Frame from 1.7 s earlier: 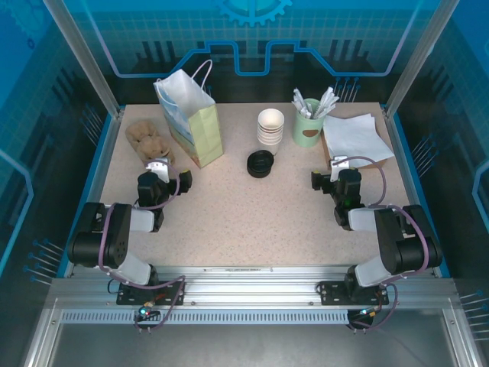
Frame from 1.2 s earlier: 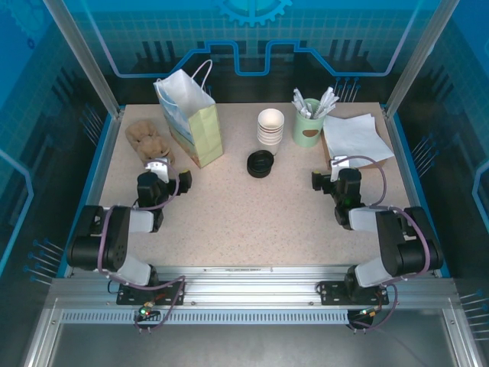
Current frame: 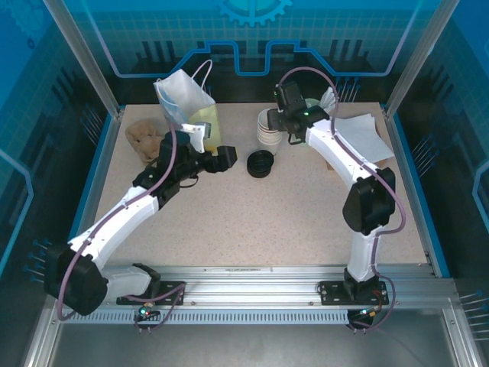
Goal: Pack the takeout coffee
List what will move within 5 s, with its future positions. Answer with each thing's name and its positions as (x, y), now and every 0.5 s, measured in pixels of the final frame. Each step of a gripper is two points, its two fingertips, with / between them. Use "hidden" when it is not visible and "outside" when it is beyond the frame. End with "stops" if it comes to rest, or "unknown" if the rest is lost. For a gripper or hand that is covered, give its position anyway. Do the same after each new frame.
brown paper cup: (270, 125) (270, 125) (269, 125) (269, 124) (267, 108) (272, 133) (264, 169) (251, 206) (250, 211) stops
robot's left gripper: (215, 149)/(235, 150) (226, 144)/(246, 147) (226, 144)/(246, 147) (227, 145)/(247, 147) (227, 145)/(248, 148) (212, 150)/(235, 152) (196, 163)/(219, 164) (196, 164)/(219, 165) (202, 165)/(225, 166) (214, 172)/(237, 173) (215, 171)/(237, 172)
robot's right gripper: (274, 119)/(288, 118) (281, 117)/(288, 116) (281, 118)/(284, 118) (281, 117)/(282, 117) (280, 100)/(280, 100) (295, 111)/(295, 111) (268, 193)/(268, 192) (261, 200)/(261, 200) (259, 187)/(274, 180) (268, 166)/(282, 166) (267, 162)/(277, 163)

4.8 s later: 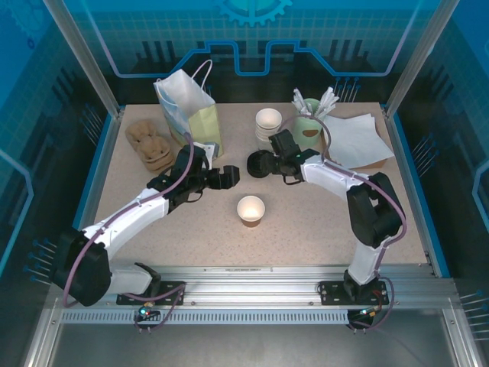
black cup lid: (261, 161) (261, 161) (260, 161) (260, 160) (260, 159) (259, 152) (253, 133) (232, 122) (230, 121) (228, 124) (226, 128)
robot's left gripper: (215, 172)/(237, 172) (215, 172)/(237, 173) (215, 171)/(237, 173) (215, 171)/(237, 173) (215, 171)/(237, 173) (215, 171)/(238, 172) (212, 149)/(226, 144) (217, 125)/(220, 114) (222, 123)/(222, 109) (228, 122)/(226, 108) (228, 119)/(225, 107)
robot's right gripper: (266, 163)/(279, 164) (269, 161)/(275, 162) (269, 160)/(275, 160) (269, 160)/(275, 160) (270, 160)/(273, 160) (271, 153)/(274, 153) (264, 136)/(266, 137) (242, 125)/(242, 126) (238, 123)/(238, 124) (235, 124)/(235, 125) (234, 121)/(234, 122)

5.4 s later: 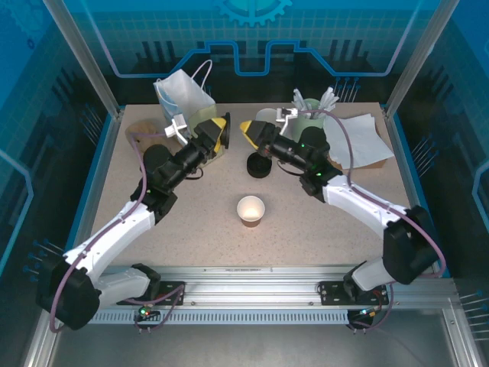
black cup lid: (225, 131) (239, 180) (249, 210) stops
robot's left gripper: (223, 131)/(224, 121) (235, 187)/(251, 192) (242, 199)/(257, 210) (245, 199)/(260, 210) (246, 199)/(261, 210) (244, 199)/(258, 210) (242, 201)/(257, 212) (243, 204)/(258, 213) (243, 203)/(262, 215) (239, 193)/(261, 204) (222, 211)/(239, 210)
robot's right gripper: (242, 125)/(244, 131) (300, 157)/(315, 161) (306, 177)/(322, 180) (305, 180)/(321, 183) (306, 180)/(322, 183) (305, 182)/(321, 185) (305, 182)/(320, 185) (303, 184)/(319, 188) (302, 186)/(317, 189) (294, 191)/(310, 193) (261, 212)/(275, 212)

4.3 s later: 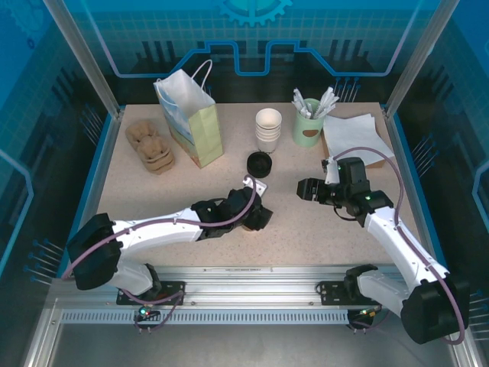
brown paper cup: (249, 215) (249, 214) (248, 214) (248, 214) (248, 214) (249, 213) (249, 212) (248, 212) (248, 212) (249, 212) (263, 212)
black cup lid: (249, 212) (249, 211) (248, 210) (248, 210) (248, 210) (249, 210) (249, 209) (248, 209) (248, 209) (249, 209) (263, 209)
robot's left gripper: (245, 198)/(266, 211) (221, 201)/(241, 204) (231, 212)/(243, 210) (232, 215)/(243, 213) (234, 215)/(243, 213) (235, 213)/(243, 211) (229, 212)/(243, 208) (215, 194)/(232, 193) (218, 199)/(235, 195) (234, 212)/(249, 207) (248, 218)/(262, 214)
robot's right gripper: (299, 187)/(315, 190) (269, 208)/(284, 207) (258, 209)/(270, 210) (256, 209)/(267, 210) (256, 209)/(264, 210) (256, 207)/(263, 208) (256, 201)/(268, 203) (262, 200)/(280, 189) (259, 207)/(278, 194) (262, 209)/(280, 197) (273, 199)/(293, 190)

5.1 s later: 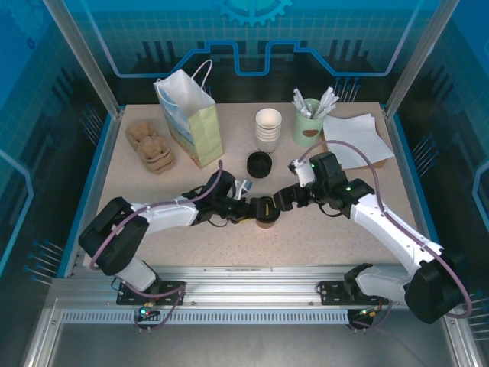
brown paper cup: (266, 213) (278, 210) (283, 209) stops
black cup lid: (266, 209) (279, 206) (284, 205) stops
brown pulp cup carrier: (148, 142) (148, 142) (148, 142) (148, 142) (148, 142) (148, 142) (148, 142) (148, 142) (147, 141) (138, 135) (186, 183)
robot's left gripper: (254, 217)/(268, 213) (271, 211)/(285, 207) (207, 166)/(225, 162) (137, 157)/(154, 147) (135, 143)/(149, 136) (140, 142)/(152, 137) (142, 144)/(153, 139) (143, 144)/(152, 140) (142, 142)/(150, 139) (130, 135)/(139, 131) (182, 186)/(191, 185)
robot's right gripper: (276, 198)/(296, 189) (285, 194)/(306, 187) (273, 188)/(294, 175) (259, 186)/(279, 173) (256, 185)/(275, 171) (253, 183)/(272, 170) (252, 184)/(271, 171) (252, 184)/(271, 171) (252, 184)/(271, 171) (253, 185)/(273, 172) (258, 183)/(279, 170)

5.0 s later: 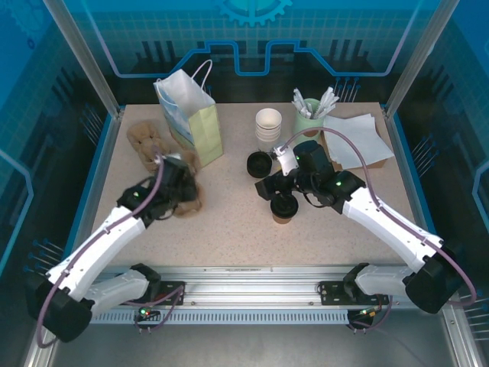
brown pulp cup carrier: (186, 183) (240, 213) (246, 221) stops
green and blue paper bag: (190, 120) (190, 120) (190, 120) (190, 120) (190, 120) (190, 120) (187, 120) (190, 133) (200, 151) (213, 161) (218, 156)
robot's left gripper: (181, 185)/(190, 184) (236, 211)/(244, 215) (241, 215)/(251, 221) (209, 153)/(229, 155) (155, 115)/(176, 107) (164, 114)/(183, 106) (166, 108)/(173, 105) (170, 109)/(170, 109) (175, 137)/(176, 137) (191, 139)/(192, 139) (194, 130)/(196, 130)
robot's right gripper: (258, 183)/(278, 170) (282, 174)/(305, 164) (282, 175)/(306, 165) (277, 178)/(299, 166) (268, 180)/(289, 167) (263, 180)/(284, 167) (262, 181)/(283, 168) (262, 181)/(283, 169) (267, 178)/(289, 164) stops

